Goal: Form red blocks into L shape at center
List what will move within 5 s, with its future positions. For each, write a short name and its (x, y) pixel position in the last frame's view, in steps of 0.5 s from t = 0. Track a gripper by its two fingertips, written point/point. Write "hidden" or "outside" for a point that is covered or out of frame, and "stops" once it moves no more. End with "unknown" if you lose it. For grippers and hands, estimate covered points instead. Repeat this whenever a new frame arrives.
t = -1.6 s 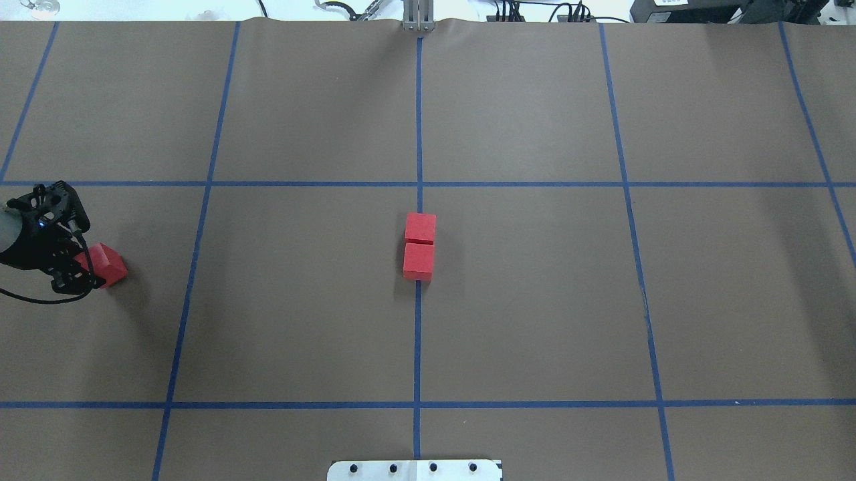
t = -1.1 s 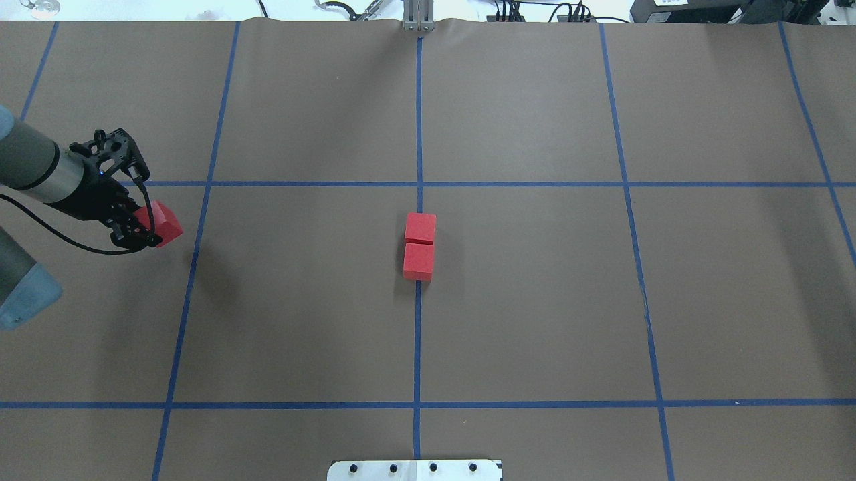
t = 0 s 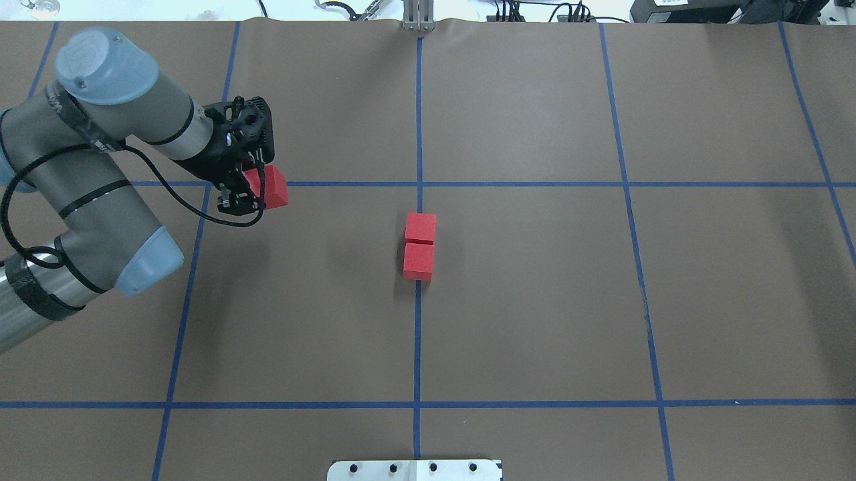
red block: (266, 187) (317, 196) (365, 206) (383, 220) (389, 229) stops
robot's left gripper: (260, 178)/(262, 206) (328, 180)/(325, 209) (366, 194)/(362, 221) (379, 210)/(375, 237) (385, 219)/(381, 246) (388, 219)/(385, 246) (386, 220)/(383, 246) (386, 220)/(383, 246) (386, 221)/(383, 249) (386, 211)/(383, 256) (383, 194)/(380, 240)

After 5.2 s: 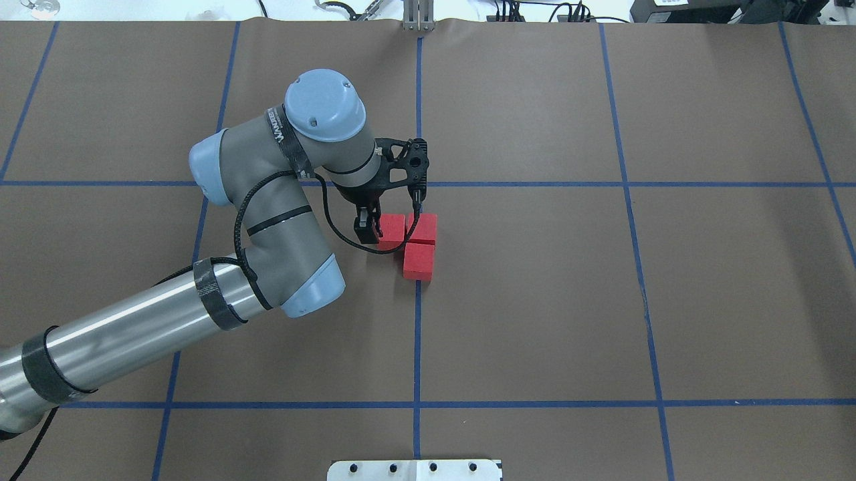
robot's left gripper: (380, 187)/(378, 234) (319, 156)/(320, 202) (151, 123)/(163, 166) outside outside outside outside outside stops

